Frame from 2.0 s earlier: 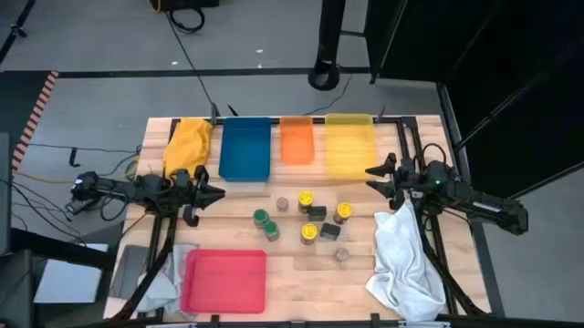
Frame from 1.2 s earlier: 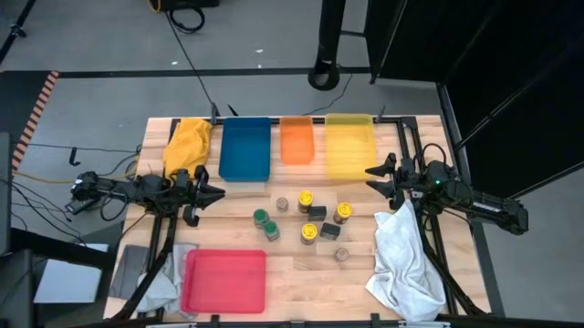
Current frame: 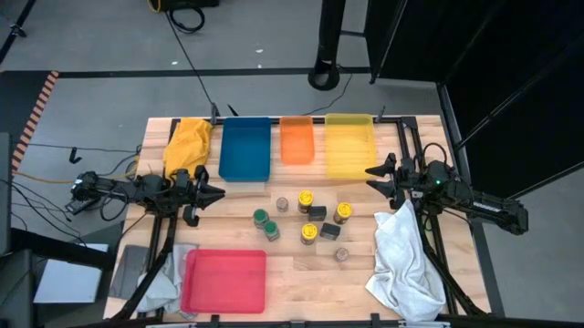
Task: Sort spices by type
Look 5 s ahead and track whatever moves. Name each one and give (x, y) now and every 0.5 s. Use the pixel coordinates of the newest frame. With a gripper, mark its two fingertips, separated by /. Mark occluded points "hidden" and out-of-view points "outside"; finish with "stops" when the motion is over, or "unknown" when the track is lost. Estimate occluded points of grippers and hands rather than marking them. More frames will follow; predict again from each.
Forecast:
yellow-lidded spice jar: (342, 213) (342, 213) (342, 213) (342, 213) (342, 213) (342, 213) (342, 213) (341, 212) (339, 204) (337, 166) (350, 126)
robot's left gripper: (225, 192)/(224, 195) (224, 190)/(223, 194) (219, 184)/(218, 188) (218, 172)/(219, 178) (219, 171)/(221, 181) (222, 174)/(223, 184) (223, 174)/(224, 185) stops
robot's right gripper: (366, 181)/(365, 170) (374, 174)/(372, 162) (382, 156)/(384, 144) (364, 164)/(369, 153) (343, 201)/(340, 184) (339, 219)/(337, 197) (343, 220)/(343, 198) (342, 217)/(343, 200) (341, 208)/(343, 195) (338, 169)/(342, 156) (345, 130)/(352, 120)

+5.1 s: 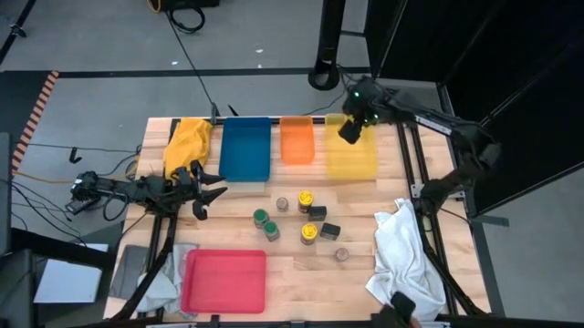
yellow-lidded spice jar: (305, 201) (305, 201) (305, 201) (305, 201) (304, 201) (302, 200) (302, 200) (302, 200) (303, 200) (308, 190) (340, 149)
robot's right gripper: (345, 128)/(352, 119) (344, 129)/(352, 121) (347, 121)/(356, 108) (327, 162)/(330, 145) (308, 197)/(307, 179) (306, 196)/(305, 179) (300, 203)/(300, 185) (299, 208)/(298, 190) (300, 204)/(299, 191) (305, 193)/(305, 179) (340, 144)/(346, 131)

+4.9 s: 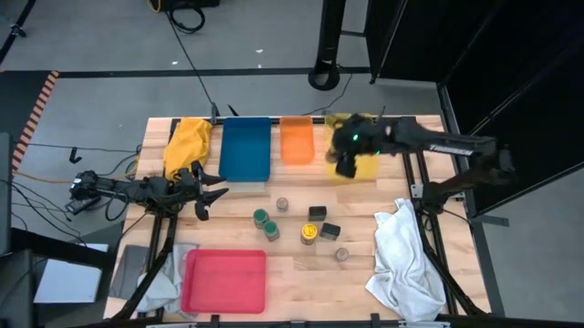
yellow-lidded spice jar: (335, 152) (358, 137) (363, 134) (362, 136) (360, 139) stops
robot's right gripper: (332, 153)/(336, 140) (359, 134)/(367, 124) (357, 138)/(365, 129) (351, 135)/(361, 126) (353, 139)/(362, 126) (326, 168)/(330, 153) (311, 223)/(308, 203) (300, 243)/(296, 224) (303, 239)/(300, 220) (307, 237)/(306, 221) (306, 235)/(304, 221)

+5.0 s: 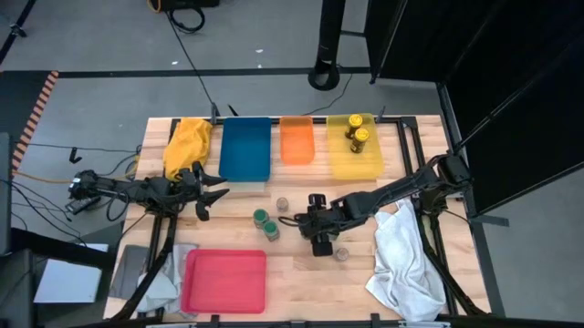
robot's right gripper: (306, 235)/(304, 221) (302, 220)/(301, 205) (334, 163)/(340, 150) (344, 150)/(351, 139) (338, 148)/(346, 139) (339, 150)/(346, 140) (340, 152)/(347, 141) (339, 155)/(347, 140) (328, 151)/(335, 135) (307, 168)/(316, 154) (312, 208)/(310, 189)

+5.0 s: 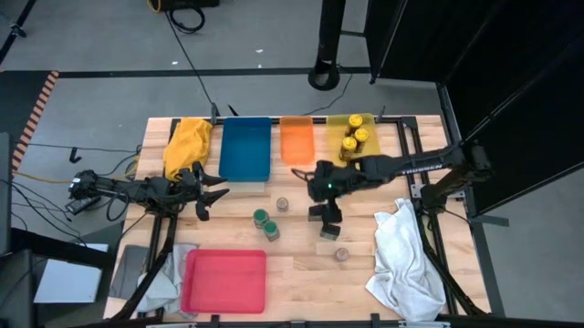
black-lidded spice tin: (317, 214) (317, 214) (317, 214) (317, 214) (317, 214) (315, 215) (314, 215) (314, 214) (312, 211) (306, 202) (289, 177)
robot's right gripper: (312, 208)/(310, 189) (311, 217)/(309, 199) (311, 215)/(310, 198) (311, 213)/(310, 197) (312, 214)/(312, 199) (304, 214)/(304, 197) (311, 217)/(312, 200) (313, 223)/(313, 207) (307, 217)/(307, 209) (304, 208)/(303, 200) (289, 183)/(289, 175)

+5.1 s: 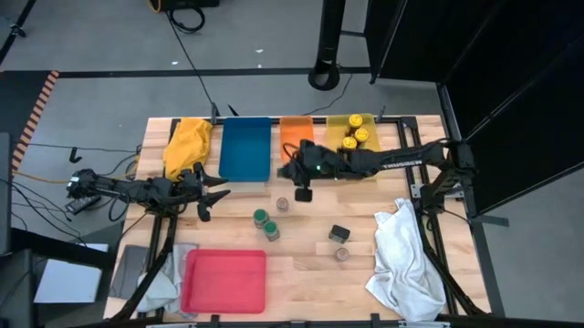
black-lidded spice tin: (285, 171) (261, 138) (251, 125) (255, 130) (258, 138) (259, 143) (259, 149) (258, 152) (259, 155) stops
robot's right gripper: (283, 176)/(284, 167) (262, 139)/(264, 131) (247, 126)/(249, 118) (249, 135)/(250, 128) (253, 144)/(254, 137) (252, 147)/(253, 140) (252, 151)/(253, 144) (250, 154)/(251, 147) (252, 157)/(253, 150) stops

